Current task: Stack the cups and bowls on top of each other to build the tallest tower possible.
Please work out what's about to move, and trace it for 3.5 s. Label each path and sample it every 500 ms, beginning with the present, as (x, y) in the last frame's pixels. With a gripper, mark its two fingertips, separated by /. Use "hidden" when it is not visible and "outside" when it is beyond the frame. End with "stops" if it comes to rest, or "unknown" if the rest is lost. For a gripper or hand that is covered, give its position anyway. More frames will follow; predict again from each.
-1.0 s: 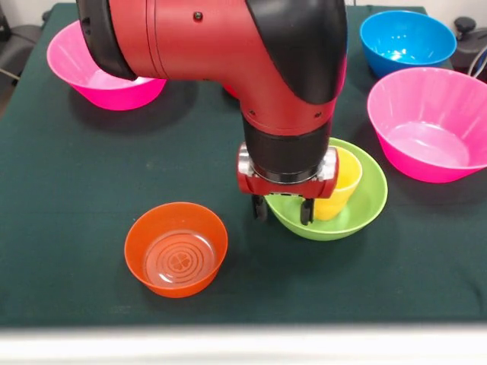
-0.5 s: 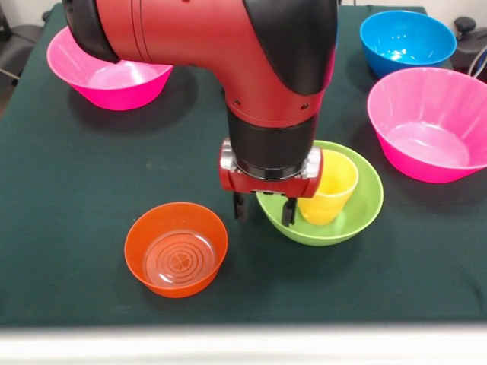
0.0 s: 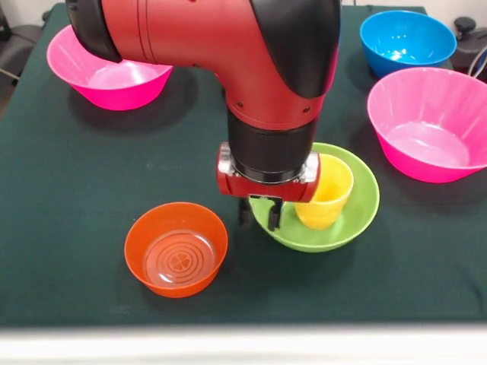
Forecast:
green bowl: (314, 198) (327, 223) (332, 221) (333, 211) (255, 186) (237, 186) (244, 192) (237, 195)
yellow cup: (323, 192) (312, 249) (315, 242) (333, 215) (281, 180) (231, 168) (253, 186) (237, 201)
orange bowl: (176, 249) (176, 249) (176, 249) (176, 249) (172, 251) (170, 253) (159, 260) (148, 266)
gripper: (274, 231)/(255, 228) (265, 236)/(265, 236) (263, 240)/(263, 240) (278, 195)/(278, 195) (280, 137)/(280, 137) (255, 67)/(255, 67) (229, 8)/(229, 8) (191, 81)/(191, 81)

